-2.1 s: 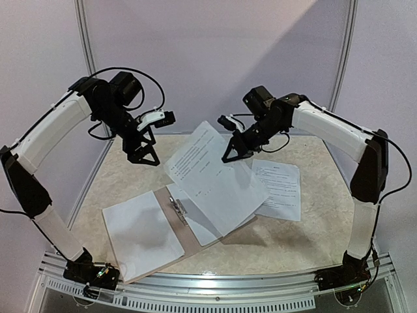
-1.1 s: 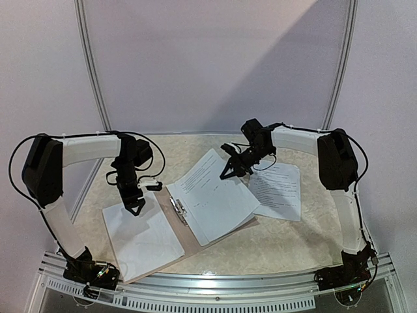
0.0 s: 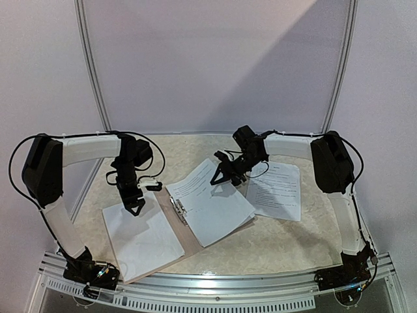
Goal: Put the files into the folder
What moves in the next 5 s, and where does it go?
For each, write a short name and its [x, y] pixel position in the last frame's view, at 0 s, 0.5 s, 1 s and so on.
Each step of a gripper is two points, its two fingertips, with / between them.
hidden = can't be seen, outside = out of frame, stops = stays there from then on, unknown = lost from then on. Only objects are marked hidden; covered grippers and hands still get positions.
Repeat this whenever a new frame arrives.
white sheet full of printed text: [274, 190] [274, 190] [274, 190] [274, 190] [274, 190] [275, 190] [275, 190] [276, 189] [277, 183] [263, 173] [244, 163]
robot's left gripper: [130, 201]/[137, 215] [130, 201]/[136, 216] [131, 193]/[137, 208] [172, 154]/[178, 172] [231, 166]/[238, 184] [240, 180]/[249, 195] [241, 182]/[250, 197] [241, 183]/[250, 197] [241, 183]/[250, 198] [232, 144]/[242, 165] [150, 143]/[163, 158]
robot's right gripper: [212, 183]/[218, 187] [215, 176]/[233, 180] [273, 167]/[296, 168] [293, 176]/[308, 187] [292, 178]/[305, 190] [292, 177]/[302, 189] [290, 176]/[299, 189] [289, 179]/[294, 192] [291, 180]/[291, 180] [303, 142]/[303, 142] [264, 142]/[264, 142]

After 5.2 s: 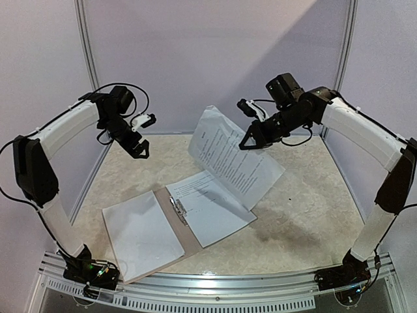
white sheet full of printed text: [235, 158] [225, 175] [216, 193] [210, 205] stops
robot's left gripper: [133, 145]/[148, 157] [131, 151]/[145, 163] [132, 153]/[146, 165] [132, 154]/[147, 165] [133, 154]/[147, 166] [133, 155]/[147, 166] [133, 162]/[146, 172] [132, 174]/[144, 183] stops
robot's right gripper: [240, 148]/[240, 148] [226, 180]/[226, 180] [226, 186]/[226, 186] [222, 192]/[222, 192] [219, 189]/[227, 192] [221, 175]/[241, 179] [195, 181]/[206, 181] [185, 204]/[188, 204] [180, 203]/[183, 203] [183, 209]/[186, 209] [184, 211]/[187, 211]

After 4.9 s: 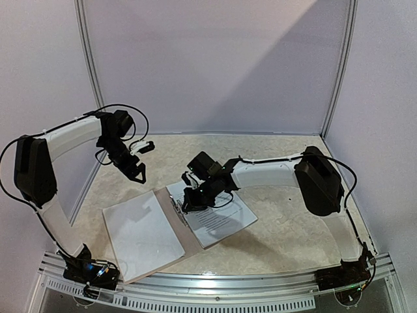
robot's left gripper: [132, 173]/[144, 182] [132, 171]/[144, 181] [132, 171]/[144, 181] [143, 171]/[153, 181] [148, 176]/[155, 183] [140, 184]/[146, 190] [131, 194]/[136, 200] [129, 198]/[134, 204] [153, 175]/[158, 181] [163, 176]/[167, 183] [162, 177]/[166, 184]
robot's right gripper: [183, 210]/[186, 210] [187, 216]/[190, 216] [186, 205]/[194, 205] [177, 198]/[188, 200] [244, 204]/[253, 203] [261, 231]/[265, 231] [244, 221]/[248, 220] [254, 220]/[259, 220] [261, 218]/[266, 218] [258, 219]/[263, 219] [256, 195]/[261, 195]

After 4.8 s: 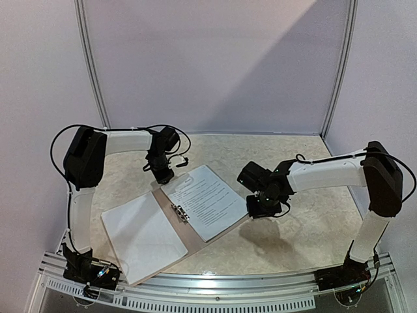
robot's left gripper: [162, 177]/[166, 184] [162, 177]/[166, 184] [162, 178]/[166, 185] [161, 179]/[165, 186] [159, 180]/[163, 188] [152, 178]/[157, 186] [154, 182]/[160, 189] [159, 188]/[164, 195] [160, 189]/[165, 196] [163, 192]/[167, 200] [171, 198]/[175, 206]
robot's right gripper: [255, 213]/[261, 212] [247, 185]/[249, 184] [240, 195]/[240, 195] [239, 198]/[239, 198] [243, 195]/[246, 194] [220, 180]/[230, 177] [182, 204]/[189, 205] [178, 209]/[182, 210] [180, 211]/[182, 212] [182, 214]/[184, 215] [184, 216]/[186, 217]

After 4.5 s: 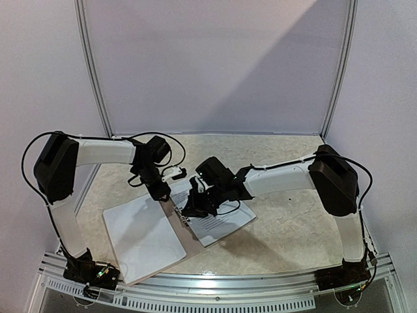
robot's left gripper: [163, 193]/[167, 201] [171, 199]/[176, 206] [178, 208]/[182, 213] [180, 209]/[184, 212] [182, 207]/[183, 209] [181, 203]/[183, 204] [181, 203]/[184, 205] [182, 206]/[184, 208] [181, 209]/[183, 211] [181, 210]/[183, 212] [184, 212]/[186, 214]
robot's right gripper: [183, 214]/[185, 215] [184, 216]/[186, 217] [188, 220]/[190, 220] [187, 219]/[189, 219] [191, 218]/[192, 219] [189, 215]/[191, 216] [186, 204]/[192, 207] [186, 210]/[190, 212] [184, 212]/[188, 214] [185, 213]/[187, 214] [187, 216]/[189, 217]

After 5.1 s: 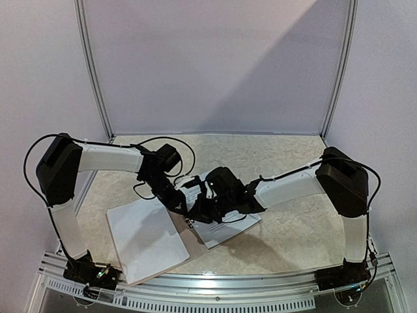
robot's left gripper: [184, 212]/[187, 214] [187, 214]/[189, 216] [188, 214]/[190, 216] [186, 213]/[188, 215] [185, 212]/[188, 214] [185, 212]/[188, 214] [185, 212]/[188, 214] [187, 211]/[189, 213] [188, 210]/[191, 213] [188, 188]/[191, 191] [154, 190]/[161, 199]
robot's right gripper: [187, 216]/[189, 217] [189, 219]/[191, 220] [190, 219]/[191, 220] [188, 218]/[191, 219] [188, 218]/[191, 219] [187, 218]/[190, 219] [187, 218]/[191, 219] [188, 216]/[192, 217] [192, 216]/[195, 217] [188, 201]/[198, 198] [187, 214]/[186, 199]

